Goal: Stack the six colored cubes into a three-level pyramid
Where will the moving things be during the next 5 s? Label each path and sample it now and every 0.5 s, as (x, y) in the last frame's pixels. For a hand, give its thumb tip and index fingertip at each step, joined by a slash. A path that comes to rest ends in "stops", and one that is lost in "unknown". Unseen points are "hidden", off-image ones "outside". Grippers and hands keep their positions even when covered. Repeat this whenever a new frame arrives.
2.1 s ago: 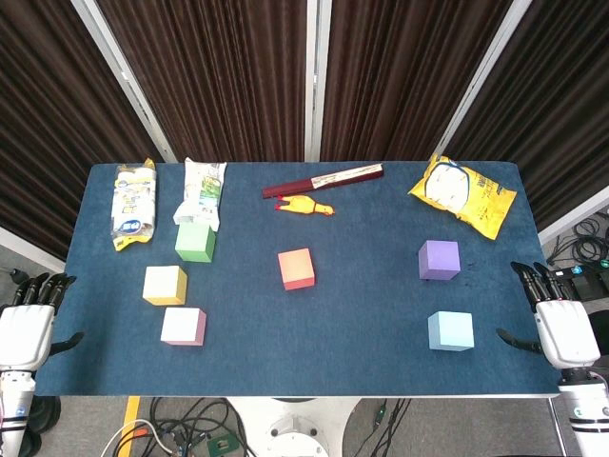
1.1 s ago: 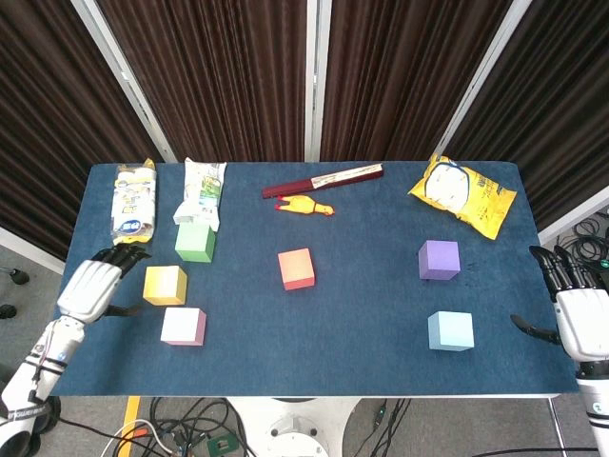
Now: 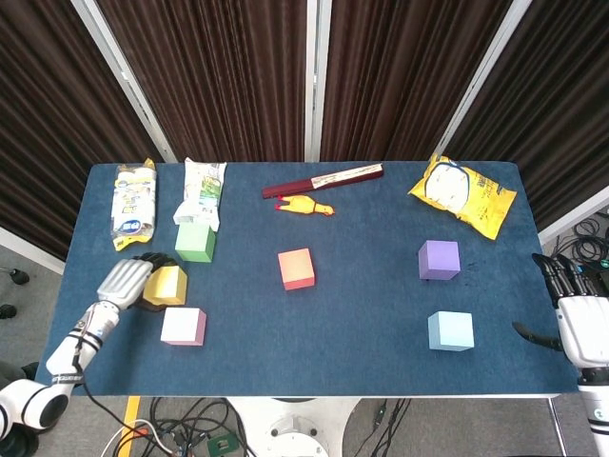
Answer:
yellow cube: (165, 286) (168, 281) (215, 276) (242, 269) (257, 266) (264, 271) (276, 269) (274, 272) (278, 268) stops
red cube: (296, 268) (296, 268) (296, 268) (296, 268) (296, 269) (299, 270) (307, 271) stops
left robot hand: (165, 308)/(177, 263) (174, 297)/(180, 259) (218, 293)/(230, 254) (247, 284)/(256, 248) (262, 281)/(271, 245) (270, 285)/(279, 249) (281, 284)/(291, 248) (280, 287)/(290, 251) (284, 283)/(294, 248) stops
right robot hand: (513, 323)/(532, 254) (515, 322)/(535, 253) (516, 324)/(538, 255) (519, 326)/(542, 257) (522, 328)/(545, 259) (525, 329)/(548, 261) (528, 330)/(552, 262) (527, 330)/(552, 262) (530, 331)/(555, 263) stops

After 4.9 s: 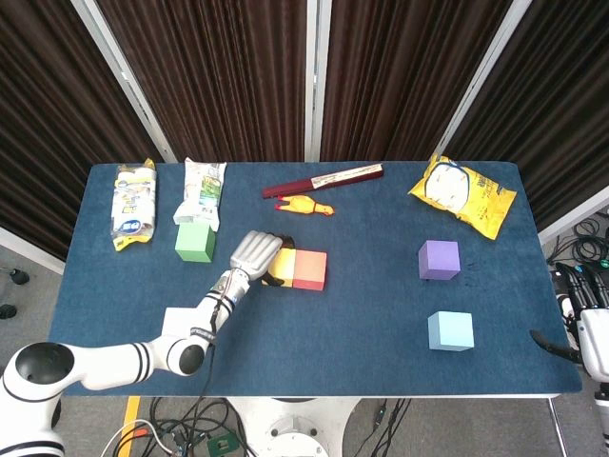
green cube: (195, 242) (195, 242) (195, 242) (195, 242) (195, 242) (195, 242) (195, 242) (195, 242) (195, 243) (209, 248) (234, 256)
left robot hand: (285, 282)/(295, 247) (285, 283)/(297, 247) (285, 287)/(302, 240) (281, 290)/(302, 236) (259, 279)/(276, 221) (220, 269)/(229, 208) (197, 271)/(205, 210) (195, 263)/(203, 207) (199, 258)/(203, 213) (210, 263)/(214, 226) (235, 271)/(240, 234)
right robot hand: (531, 331)/(556, 264) (532, 331)/(559, 265) (533, 331)/(561, 265) (533, 331)/(561, 266) (531, 331)/(558, 265) (510, 324)/(525, 258) (471, 301)/(469, 237) (453, 279)/(446, 216) (457, 279)/(451, 216) (463, 281)/(458, 218) (468, 280)/(464, 216)

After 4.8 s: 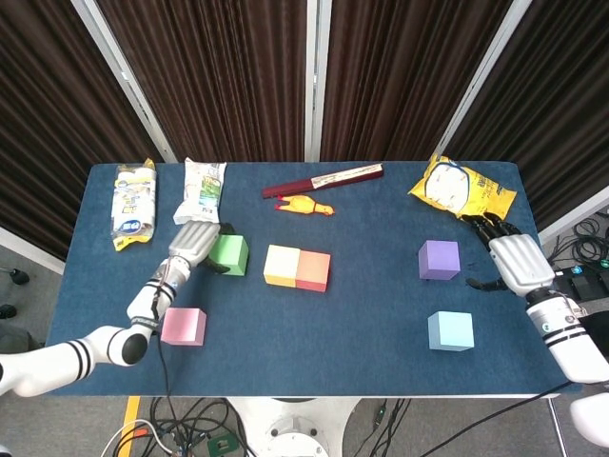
green cube: (228, 254) (242, 259) (250, 261) (252, 262) stops
left robot hand: (229, 269)/(234, 231) (242, 274)/(249, 237) (251, 276)/(258, 239) (255, 277)/(261, 240) (257, 278)/(263, 242) (258, 279)/(265, 240) (255, 282)/(266, 235) (249, 284)/(261, 229) (210, 287)/(219, 232) (169, 305)/(176, 250) (165, 336)/(174, 278)
right robot hand: (466, 280)/(462, 216) (470, 281)/(467, 217) (473, 281)/(470, 218) (473, 282)/(471, 219) (474, 282)/(472, 219) (474, 283)/(473, 219) (474, 283)/(473, 220) (475, 283)/(474, 220) (483, 284)/(485, 219) (491, 282)/(496, 217) (491, 280)/(496, 216)

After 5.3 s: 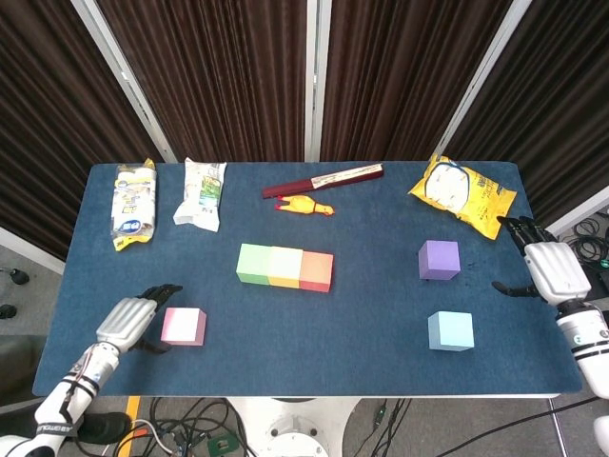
pink cube: (184, 327) (184, 327) (184, 327) (199, 303) (237, 266) (263, 251) (267, 251) (269, 253) stops
left robot hand: (170, 348)/(182, 288) (174, 350)/(187, 290) (181, 344)/(189, 304) (196, 320)/(204, 280) (234, 284)/(245, 243) (259, 268)/(272, 228) (264, 267)/(275, 228) (268, 269)/(277, 230) (268, 271)/(277, 232) (268, 272)/(278, 230) (268, 274)/(283, 220)
right robot hand: (492, 283)/(497, 218) (491, 284)/(496, 219) (491, 285)/(497, 220) (493, 283)/(499, 217) (499, 283)/(508, 215) (504, 284)/(514, 216) (506, 285)/(516, 218) stops

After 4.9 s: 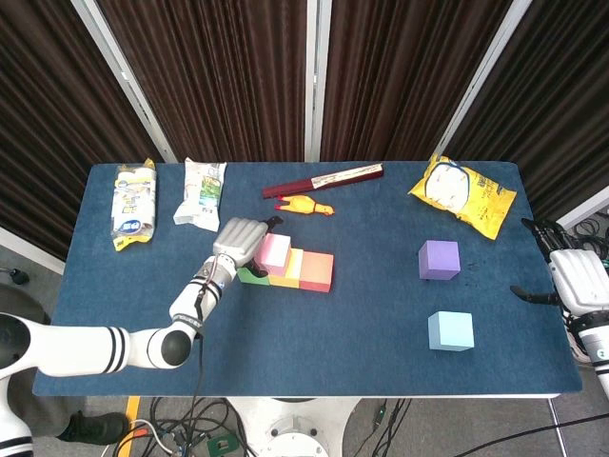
purple cube: (439, 260) (439, 260) (439, 260) (439, 260) (439, 260) (439, 260) (439, 260) (439, 260) (439, 260) (436, 259) (415, 255)
left robot hand: (267, 273)/(283, 221) (268, 278)/(286, 218) (265, 275)/(283, 216) (265, 272)/(281, 222) (268, 272)/(281, 222) (269, 273)/(283, 220) (262, 275)/(276, 213) (204, 258)/(208, 190) (158, 274)/(158, 208) (152, 282)/(152, 216) (151, 281)/(149, 213)
right robot hand: (510, 287)/(521, 219) (509, 286)/(520, 220) (508, 288)/(520, 221) (510, 286)/(521, 220) (511, 286)/(522, 221) (512, 287)/(522, 222) (511, 288)/(522, 223) (484, 290)/(483, 227) (453, 282)/(446, 223) (434, 273)/(428, 229) (415, 270)/(408, 231)

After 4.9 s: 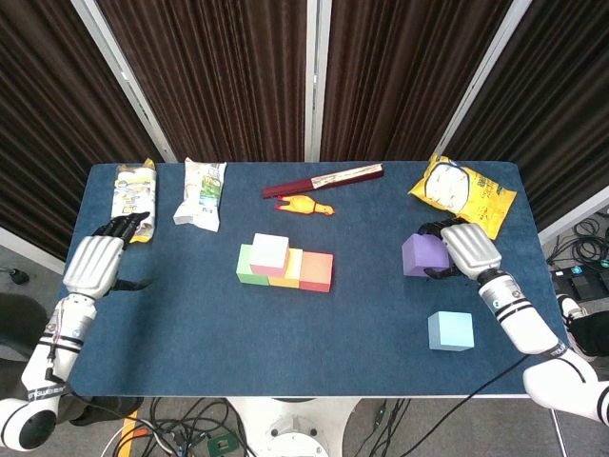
purple cube: (425, 255) (376, 252) (337, 255) (321, 254) (314, 253) (308, 256) (307, 258) stops
left robot hand: (151, 281)/(149, 213) (151, 281)/(149, 213) (149, 280)/(146, 212) (148, 280)/(145, 212) (150, 280)/(147, 212) (149, 282)/(146, 214) (147, 283)/(143, 215) (145, 284)/(140, 216) (144, 284)/(139, 217) stops
right robot hand: (424, 270)/(419, 231) (375, 268)/(366, 228) (336, 271)/(327, 231) (318, 269)/(311, 229) (310, 268)/(303, 228) (304, 270)/(296, 228) (303, 272)/(294, 221) (302, 276)/(292, 215) (299, 277)/(289, 215) (292, 275)/(281, 213) (289, 276)/(279, 214)

